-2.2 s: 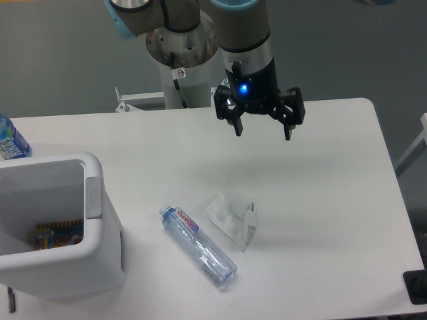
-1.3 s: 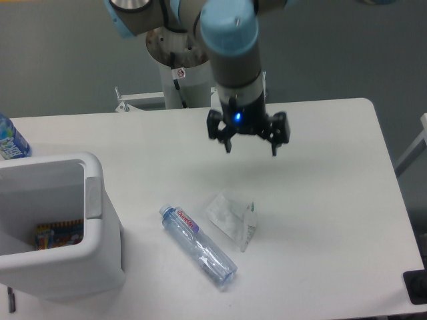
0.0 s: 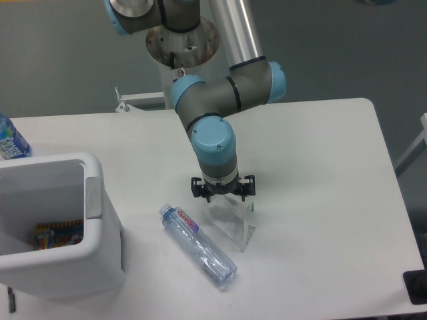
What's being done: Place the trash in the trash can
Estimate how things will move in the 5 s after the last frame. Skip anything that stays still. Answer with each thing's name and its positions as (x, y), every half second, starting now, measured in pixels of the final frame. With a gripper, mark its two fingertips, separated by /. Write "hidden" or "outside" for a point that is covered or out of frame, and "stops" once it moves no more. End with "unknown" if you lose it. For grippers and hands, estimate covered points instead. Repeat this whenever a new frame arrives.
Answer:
crumpled white wrapper: (234, 219) (240, 221) (246, 222) (224, 220) (129, 204) (34, 188) (32, 201) (69, 232) (68, 227) stops
gripper: (243, 198)/(211, 199) (232, 198)/(232, 198) (254, 194)/(254, 194) (257, 196)/(257, 196) (176, 170)/(176, 170) (58, 151)/(58, 151) (51, 156)/outside (63, 161)/(2, 148) (196, 208)/(148, 213) (228, 240)/(189, 253) (232, 247)/(197, 261)

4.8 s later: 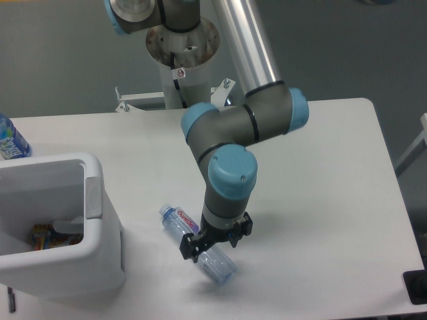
clear plastic bottle: (199, 246) (199, 246) (199, 246) (200, 244) (205, 239) (205, 238) (195, 249) (177, 248) (112, 230) (83, 229) (72, 233)
gripper: (232, 244)/(196, 259) (239, 254)/(205, 269) (235, 257)/(201, 271) (230, 259)/(205, 271) (228, 261)/(208, 270) (224, 259)/(206, 266) (221, 275)/(198, 282) (203, 275)/(171, 278) (139, 244)/(99, 240) (38, 240)/outside (50, 236)/outside

